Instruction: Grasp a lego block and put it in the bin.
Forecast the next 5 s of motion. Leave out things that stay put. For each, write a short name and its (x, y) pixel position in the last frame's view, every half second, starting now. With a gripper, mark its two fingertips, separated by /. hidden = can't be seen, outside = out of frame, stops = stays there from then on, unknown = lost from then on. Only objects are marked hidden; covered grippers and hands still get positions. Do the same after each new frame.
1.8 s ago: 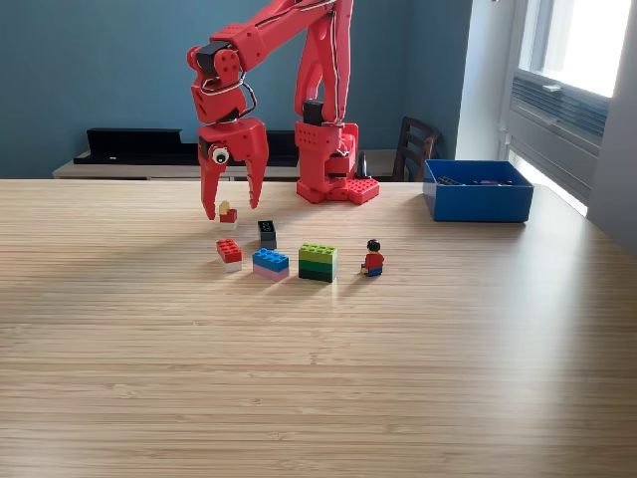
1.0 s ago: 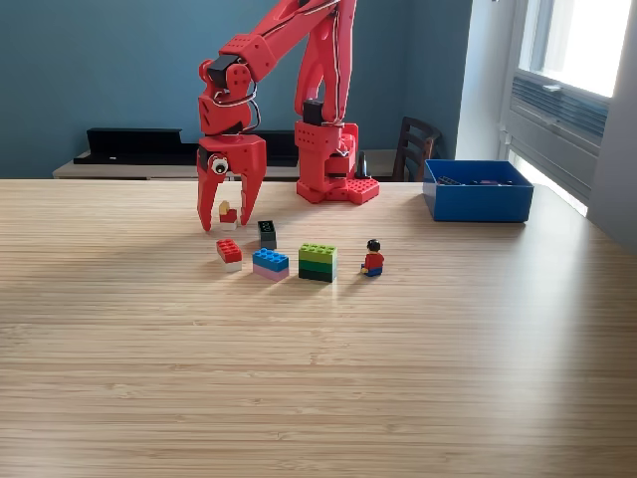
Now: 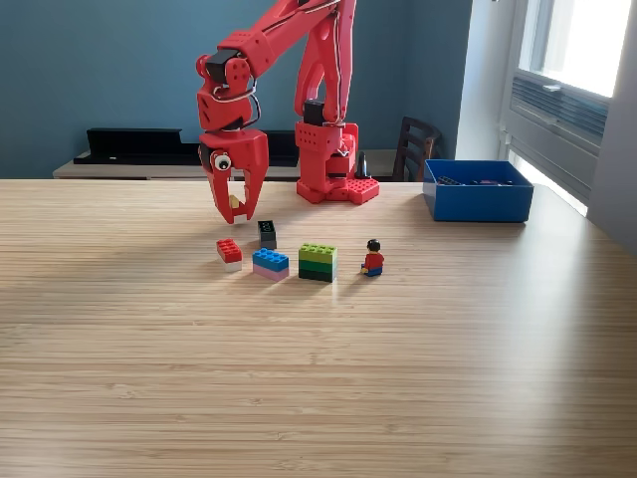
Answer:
small tan, red and white lego piece: (238, 210) (240, 147) (410, 144) (479, 138) (486, 153) hidden hidden hidden hidden hidden hidden
gripper: (243, 224)/(235, 225) (245, 162)/(237, 163) (422, 160)/(425, 162) (474, 144)/(482, 145) (479, 159)/(487, 161) (486, 164)/(518, 174) (483, 164)/(484, 164) (389, 186)/(389, 186) (356, 187)/(356, 187) (347, 179)/(347, 179) (366, 182)/(374, 192)

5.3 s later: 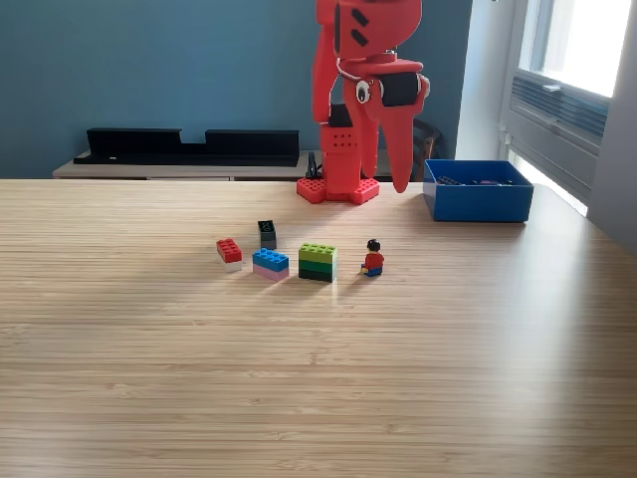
lego minifigure with red shirt: (373, 259) (373, 259) (373, 259) (373, 259) (373, 259) (373, 259) (383, 242) (392, 226) (468, 192) (489, 164) (486, 151)
gripper: (374, 183)/(392, 194) (363, 215)/(382, 229) (356, 239)/(375, 254) (362, 257)/(381, 272) (374, 260)/(392, 273) (373, 264)/(383, 271) (373, 262)/(376, 264) (397, 232)/(399, 233) (470, 207)/(473, 208) (507, 148)/(510, 148) (484, 151)/(489, 152)

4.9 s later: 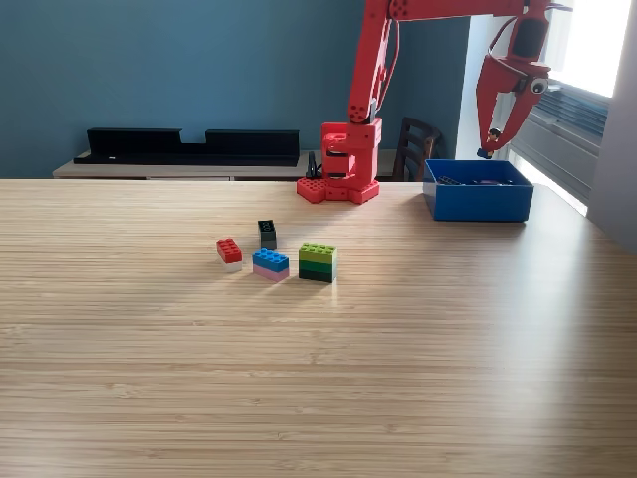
gripper: (488, 150)/(491, 150) (481, 154)/(510, 160) (470, 165)/(470, 165) (357, 185)/(357, 185) (331, 186)/(331, 186) (328, 186)/(328, 186) (290, 201)/(290, 201) (274, 232)/(256, 240) (279, 234)/(260, 241) (283, 238)/(264, 245) (282, 242)/(262, 249)

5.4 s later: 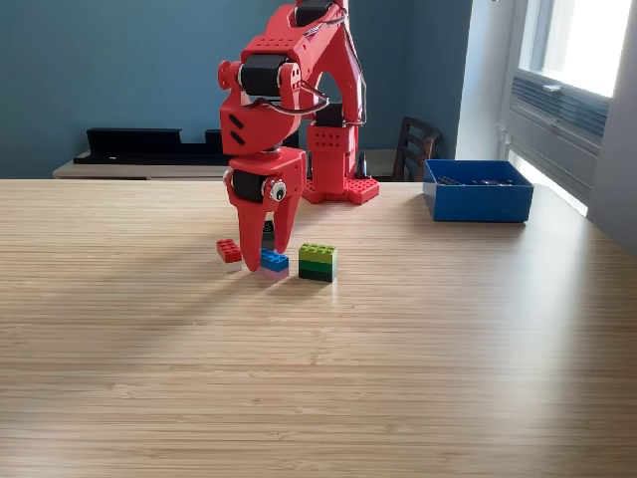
blue and pink lego block: (271, 264) (269, 266) (266, 262) (299, 219) (407, 168) (483, 148) (482, 155) (487, 187) stops
gripper: (280, 260)/(260, 270) (268, 266)/(259, 270) (269, 262)/(262, 264) (276, 219)/(269, 222) (420, 158)/(423, 159) (486, 145)/(495, 146) (475, 148)/(492, 150) (481, 146)/(486, 147) (396, 165)/(396, 165) (356, 172)/(356, 172) (349, 172)/(349, 172)

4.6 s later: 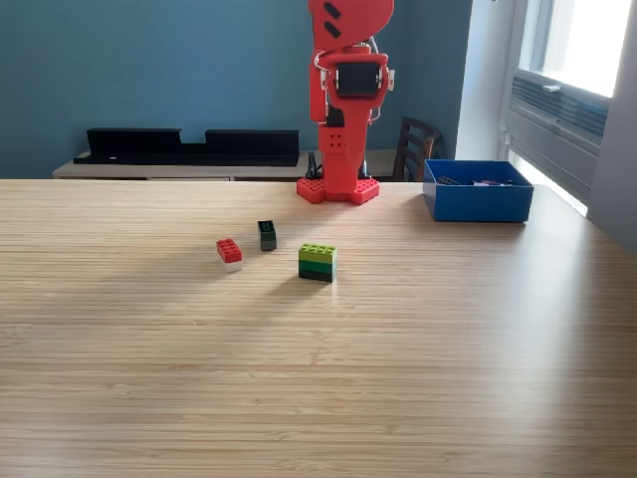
red and white lego block: (229, 255) (229, 255) (229, 255) (229, 255) (229, 255) (229, 255) (229, 255) (229, 255) (230, 255) (255, 242) (320, 206)
gripper: (357, 172)/(357, 172) (345, 172)/(345, 172) (306, 176)/(306, 176) (251, 205)/(245, 205) (246, 214)/(219, 213) (249, 226)/(224, 226) (239, 246)/(214, 249) (235, 256)/(211, 260) (233, 257)/(224, 258) (234, 253)/(226, 255) (238, 228)/(229, 230)

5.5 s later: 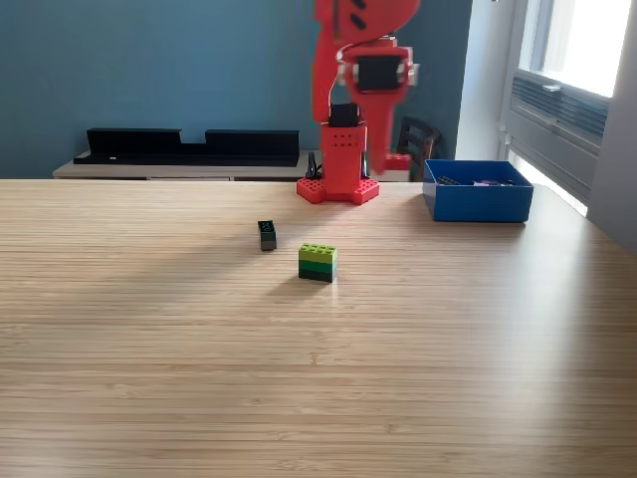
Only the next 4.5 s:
red and white lego block: (390, 167) (490, 156) (500, 142) (476, 173) (471, 180) stops
gripper: (371, 175)/(369, 177) (487, 160)/(495, 162) (494, 147)/(503, 148) (484, 153)/(500, 156) (454, 171)/(454, 171) (377, 197)/(377, 198) (374, 215)/(374, 215) (366, 222)/(366, 222) (282, 229)/(282, 229) (260, 232)/(237, 239)

